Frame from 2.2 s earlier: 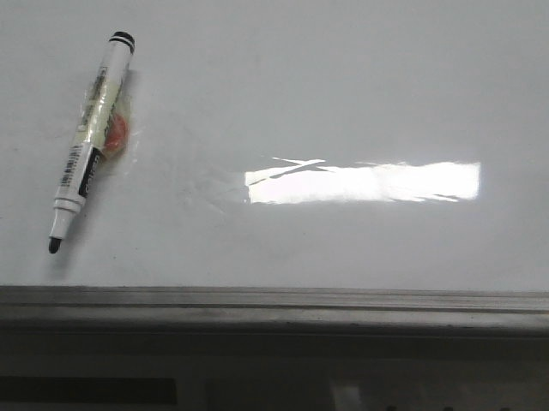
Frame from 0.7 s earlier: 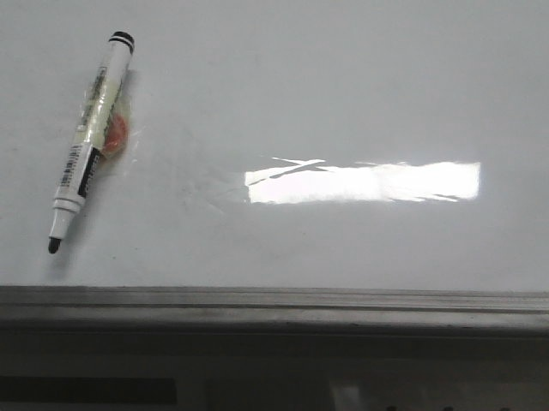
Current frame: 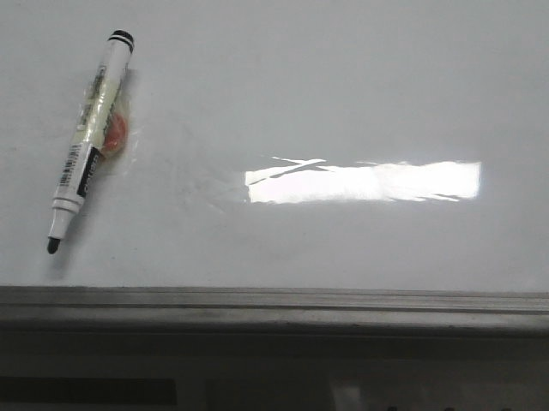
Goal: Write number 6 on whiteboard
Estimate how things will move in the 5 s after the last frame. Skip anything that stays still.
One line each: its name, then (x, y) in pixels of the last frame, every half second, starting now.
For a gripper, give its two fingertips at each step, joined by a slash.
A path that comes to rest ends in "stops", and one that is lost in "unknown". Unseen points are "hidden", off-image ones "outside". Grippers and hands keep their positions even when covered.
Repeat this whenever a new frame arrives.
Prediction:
white marker with taped red magnet: (90, 139) (90, 139) (90, 139) (90, 139) (90, 139) (111, 142) (146, 146) (182, 151) (213, 137) (238, 109) (257, 94)
left black gripper: outside outside outside outside (112, 184)/(99, 174) (126, 193)/(112, 177) (150, 209)/(134, 183) (175, 225)/(155, 188) outside outside outside
right black gripper: outside outside outside outside outside outside outside (218, 53)/(305, 65) (223, 37)/(304, 49) (252, 17)/(317, 25) (273, 8)/(326, 14)

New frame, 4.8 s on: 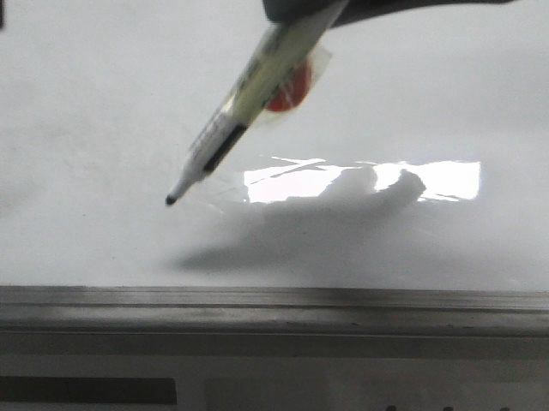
white marker with taped red magnet: (253, 92) (263, 95) (274, 98) (211, 79) (182, 85) (164, 92) (82, 133) (92, 135) stops
left black gripper: outside outside outside (112, 147)/(74, 104) (161, 163)/(142, 143) (151, 161)/(134, 151) (93, 183)/(79, 193) (116, 152)/(44, 199) outside outside outside
right black gripper: (269, 4)/(324, 10) (278, 12)/(328, 21) (287, 21)/(331, 31) (236, 0)/(280, 0) (214, 0)/(256, 0) (202, 0)/(260, 9) (214, 0)/(272, 7) (214, 0)/(273, 7) outside outside outside

